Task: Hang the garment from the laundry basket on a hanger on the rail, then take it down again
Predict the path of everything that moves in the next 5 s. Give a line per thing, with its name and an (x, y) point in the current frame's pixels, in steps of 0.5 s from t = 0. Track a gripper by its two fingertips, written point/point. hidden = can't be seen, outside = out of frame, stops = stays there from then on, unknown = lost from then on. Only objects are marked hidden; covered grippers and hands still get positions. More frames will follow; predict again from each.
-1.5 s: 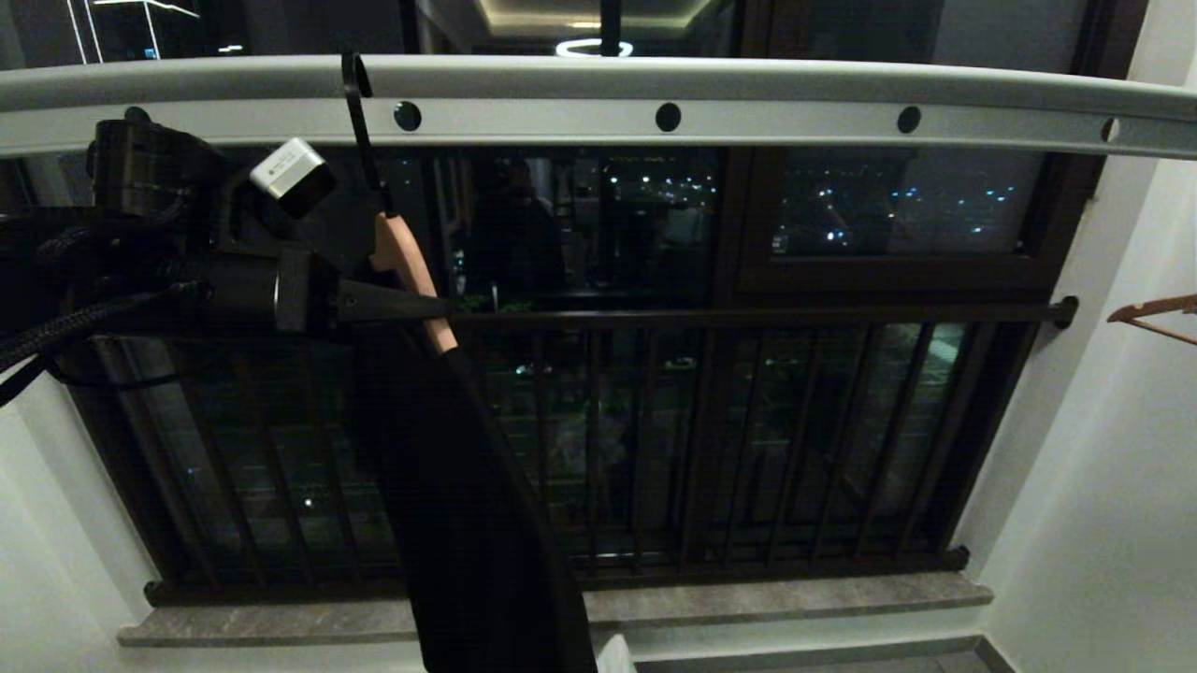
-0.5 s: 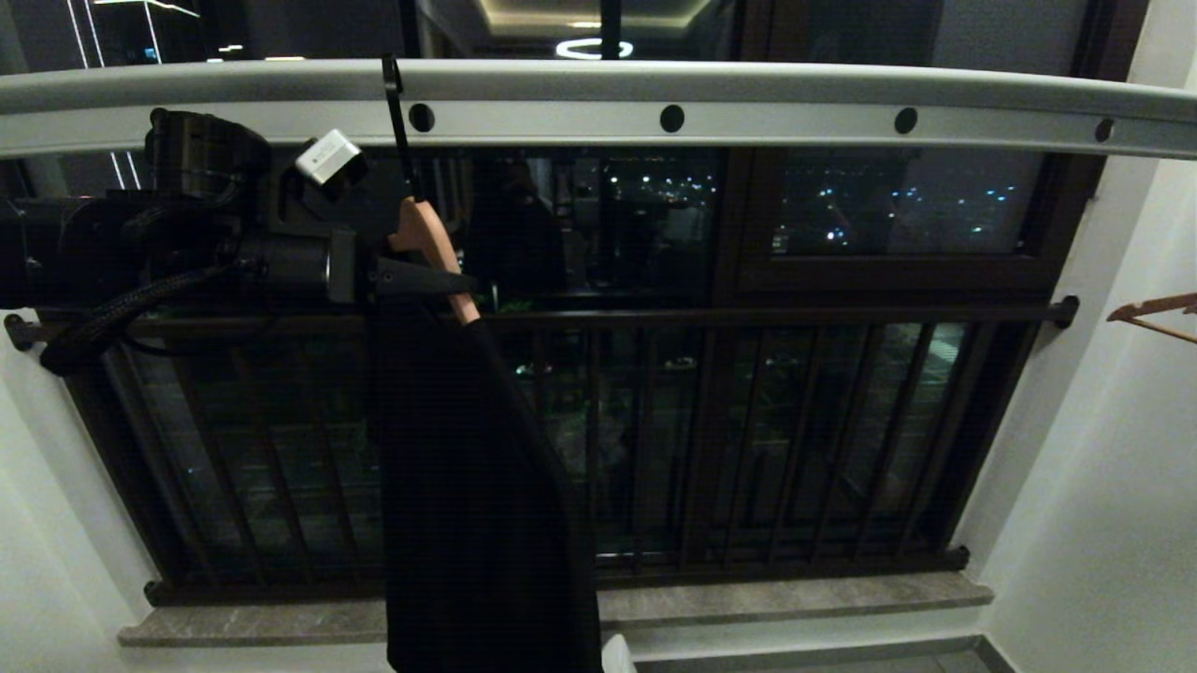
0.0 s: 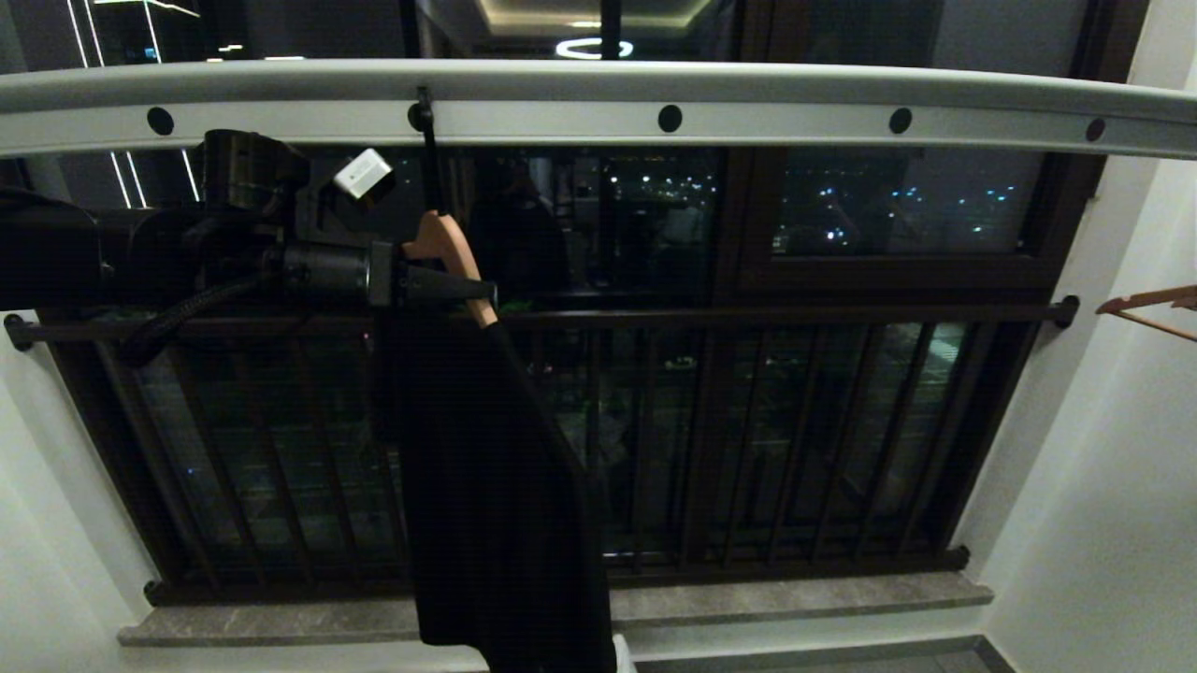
black shirt: (497, 497) (492, 497) (486, 497) (483, 499) (479, 501) (500, 509) (486, 520) (504, 524) (518, 526) (509, 517) (497, 511)
wooden hanger: (451, 269) (447, 272) (443, 275) (442, 283) (441, 292) (439, 298) (432, 310) (442, 314) (452, 314) (451, 305) (445, 301)
left gripper: (494, 292)/(473, 282) (491, 293)/(470, 284) (488, 293)/(468, 286) (484, 302)/(465, 293) (481, 310)/(462, 301) (484, 306)/(464, 298) (458, 327)/(434, 316) (388, 370)/(369, 371) (325, 413)/(310, 421) (283, 461)/(267, 458) (254, 499)/(236, 486)

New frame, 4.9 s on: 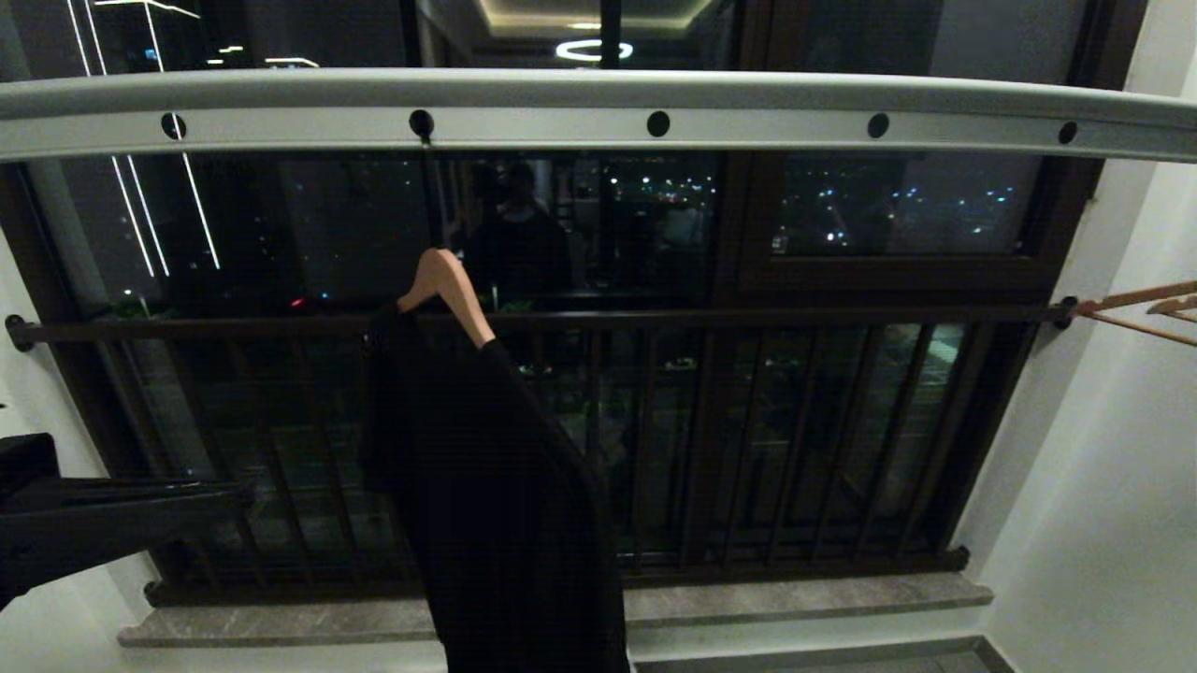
black shirt: (496, 509) (500, 517) (505, 525) (511, 530) (511, 522) (502, 513) (504, 511) (508, 518) (515, 522) (513, 504) (505, 480)
wooden hanger: (445, 299) (446, 307) (446, 315) (447, 320) (446, 313) (442, 305) (443, 304) (447, 310) (449, 308) (441, 282) (433, 242)

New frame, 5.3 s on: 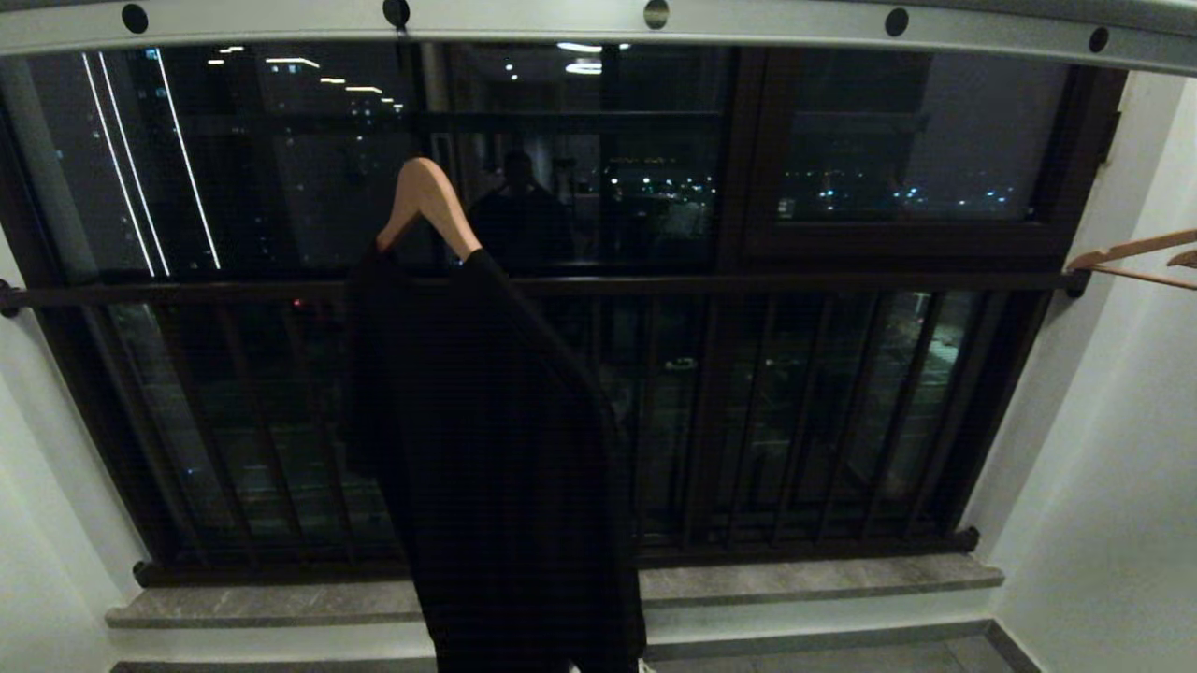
black shirt: (499, 464) (512, 432) (516, 378) (509, 327) (501, 278) (474, 262) (490, 258) (513, 258) (537, 269) (516, 271) (482, 252)
wooden hanger: (428, 213) (434, 159) (431, 62) hidden hidden hidden hidden hidden hidden hidden hidden
white printed T-shirt: hidden (615, 662) (624, 654) (630, 641) (637, 628) stops

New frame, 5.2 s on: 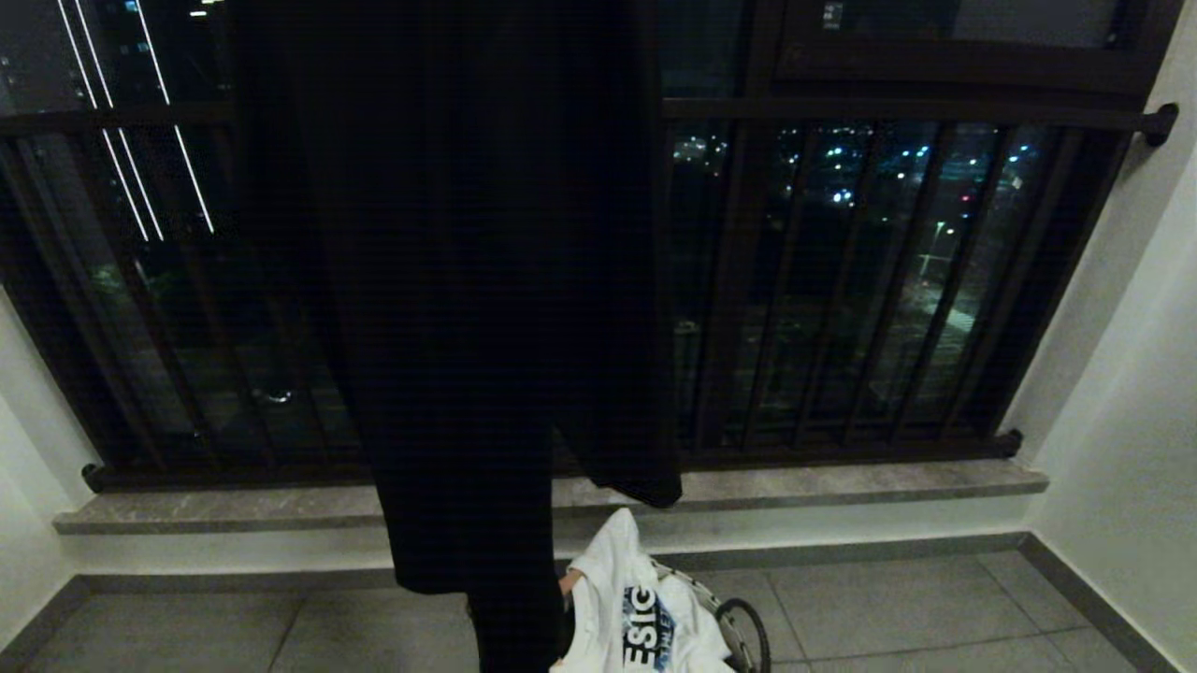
black shirt: (468, 243) (538, 235) (608, 227) (619, 233) (598, 243) (586, 243) (547, 243) (572, 251) (598, 276) stops
white printed T-shirt: (640, 617) (647, 617) (655, 617) hidden hidden (666, 599) (669, 590) (677, 598) hidden (677, 598) (677, 598)

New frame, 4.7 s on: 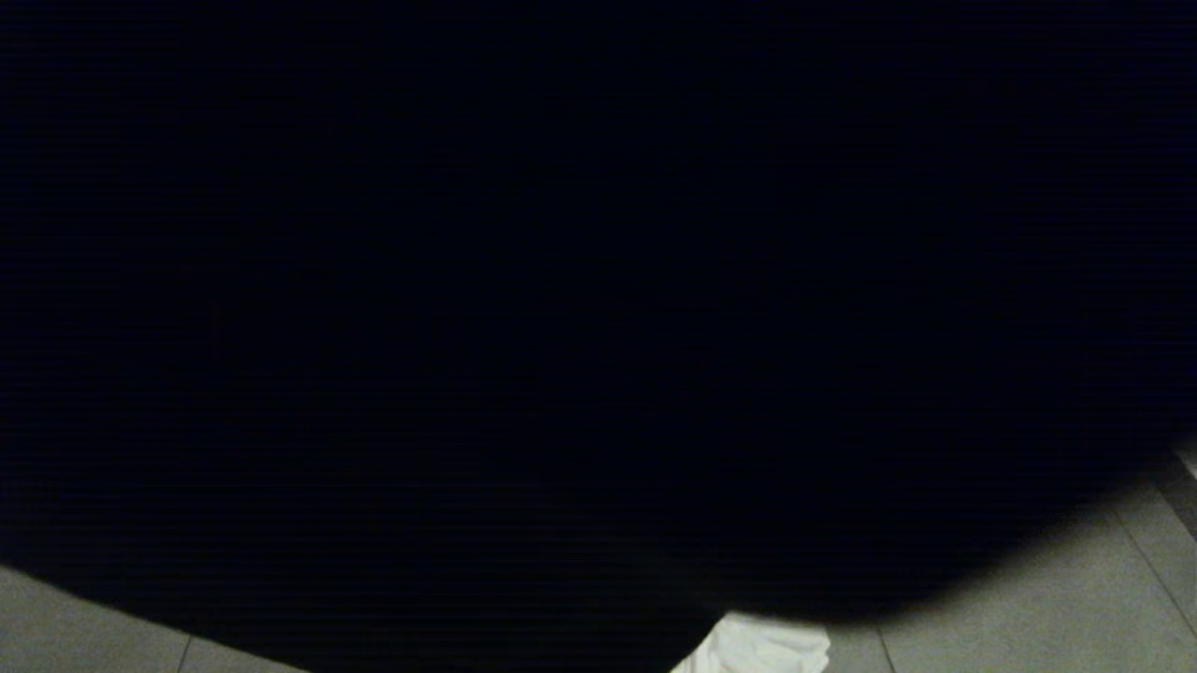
black shirt: (589, 271) (592, 274) (596, 277) (598, 280) (598, 280) (590, 280) (543, 261) (583, 269) (598, 280) (598, 280) (575, 270)
right gripper: outside outside outside outside outside outside (580, 551)/(608, 505) outside outside outside (598, 514)/(608, 499)

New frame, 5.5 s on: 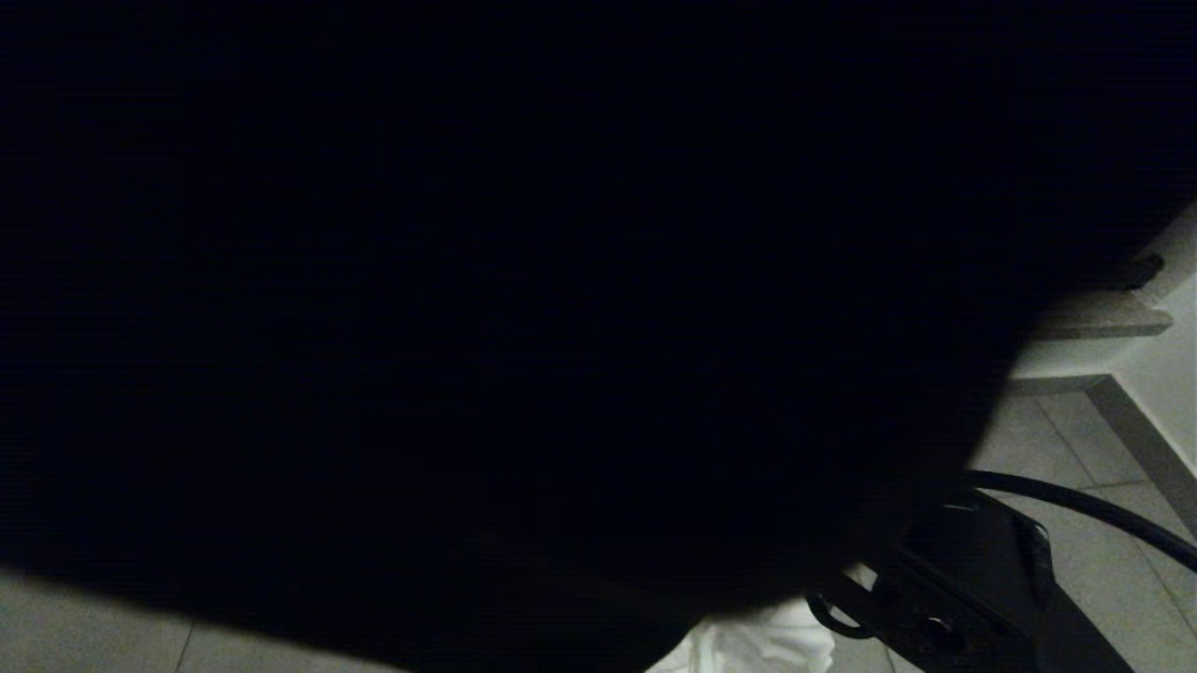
black shirt: (542, 262) (589, 277) stops
white printed T-shirt: (677, 598) (677, 598) (683, 598) (706, 598) (727, 598) (842, 624) (1031, 659) (1064, 664) (926, 658) (895, 639) (963, 636)
wooden hanger: hidden hidden hidden hidden hidden (1047, 542) (1155, 632) hidden (1122, 615) (1117, 542) (1163, 572)

